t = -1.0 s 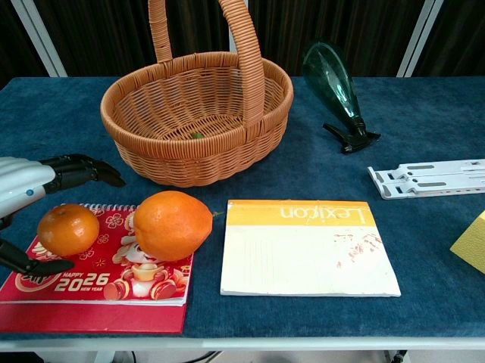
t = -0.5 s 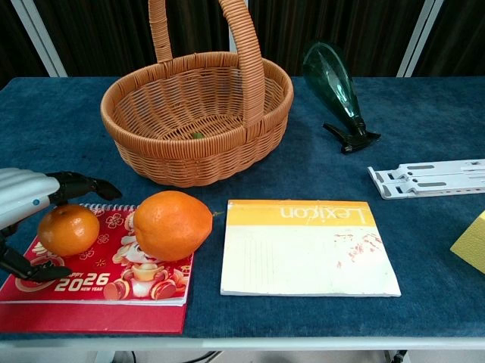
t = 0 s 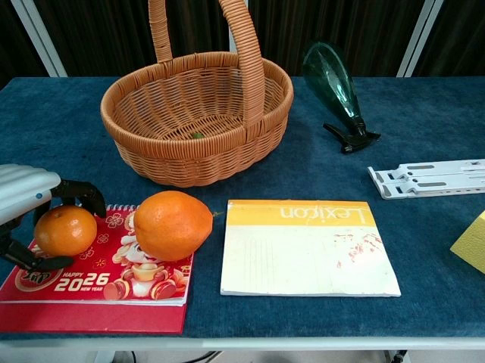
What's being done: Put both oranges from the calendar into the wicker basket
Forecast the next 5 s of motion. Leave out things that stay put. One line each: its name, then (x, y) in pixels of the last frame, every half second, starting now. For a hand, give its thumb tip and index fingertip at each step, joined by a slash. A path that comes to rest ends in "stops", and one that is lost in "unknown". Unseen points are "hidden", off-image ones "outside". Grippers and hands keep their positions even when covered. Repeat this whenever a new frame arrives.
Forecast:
small orange: (65, 231) (56, 188) (121, 78) (175, 87) (210, 107) (229, 110) stops
large orange: (173, 225) (173, 225) (173, 225) (173, 225) (173, 225) (173, 225) (173, 225) (173, 225) (173, 226) (173, 227) (156, 202)
five-fingered robot hand: (73, 261)/(103, 216) (70, 218)/(92, 177) (134, 108)/(152, 71) (183, 112)/(203, 74) (183, 117)/(209, 56) (105, 142)/(139, 81) (52, 219)/(88, 159) (107, 261)/(151, 165) (156, 264)/(193, 174) (166, 263)/(201, 199) (156, 238)/(187, 177)

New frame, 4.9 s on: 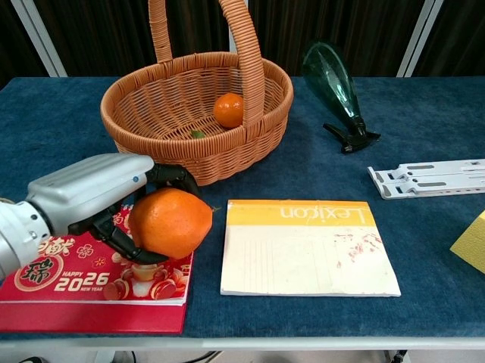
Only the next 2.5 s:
large orange: (170, 223) (103, 119) (135, 95) (149, 121) (157, 129) (163, 129)
five-fingered robot hand: (168, 258)/(200, 199) (110, 158)/(134, 89) (142, 126)/(157, 71) (172, 120)/(184, 55) (87, 135)/(108, 52) (19, 147)/(48, 54)

